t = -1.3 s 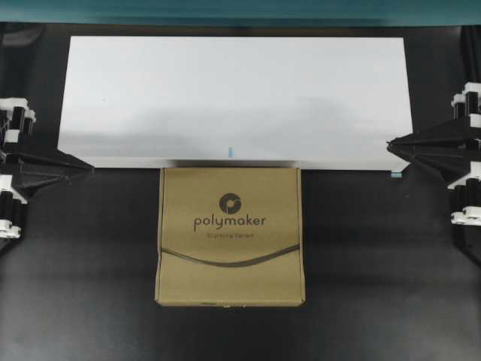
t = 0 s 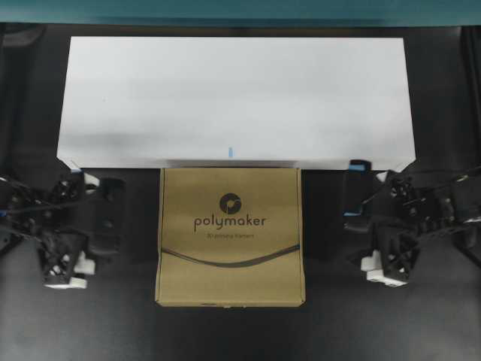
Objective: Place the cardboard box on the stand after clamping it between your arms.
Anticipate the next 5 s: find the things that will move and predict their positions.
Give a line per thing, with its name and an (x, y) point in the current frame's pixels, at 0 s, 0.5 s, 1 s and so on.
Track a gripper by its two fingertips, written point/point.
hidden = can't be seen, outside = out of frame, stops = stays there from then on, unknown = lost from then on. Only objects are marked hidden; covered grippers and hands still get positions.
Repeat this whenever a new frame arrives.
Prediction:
brown cardboard box: (230, 237) (230, 237) (229, 237) (227, 237) (232, 218) (233, 199) (231, 161) (232, 115) (233, 105) (234, 94) (235, 84)
robot's left gripper: (124, 226)/(119, 257) (158, 222)/(153, 270) (176, 221)/(173, 268) (176, 221)/(173, 268) (173, 200)/(171, 253) (170, 164)/(170, 220) (171, 138)/(173, 191) (172, 85)/(179, 133) (171, 55)/(181, 100) (168, 51)/(179, 95) (144, 54)/(157, 98)
robot's right gripper: (343, 267)/(344, 226) (312, 270)/(315, 225) (289, 272)/(292, 227) (286, 272)/(288, 226) (296, 263)/(298, 210) (303, 243)/(305, 188) (291, 202)/(293, 150) (286, 157)/(290, 108) (283, 126)/(287, 81) (290, 107)/(296, 63) (308, 110)/(317, 64)

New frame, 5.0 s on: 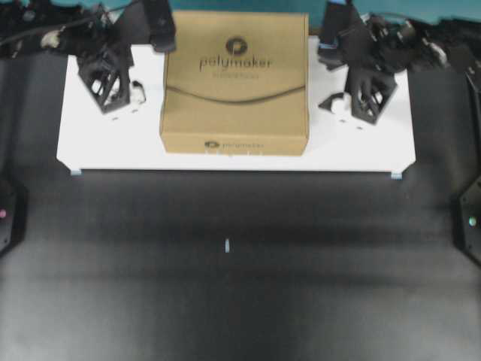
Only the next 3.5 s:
robot's left gripper: (144, 54)/(157, 98) (118, 60)/(129, 112) (91, 72)/(99, 133) (61, 101)/(63, 166) (46, 105)/(47, 168) stops
robot's right gripper: (308, 110)/(317, 64) (334, 111)/(352, 65) (363, 147)/(372, 91) (410, 177)/(409, 115) (441, 175)/(438, 112) stops

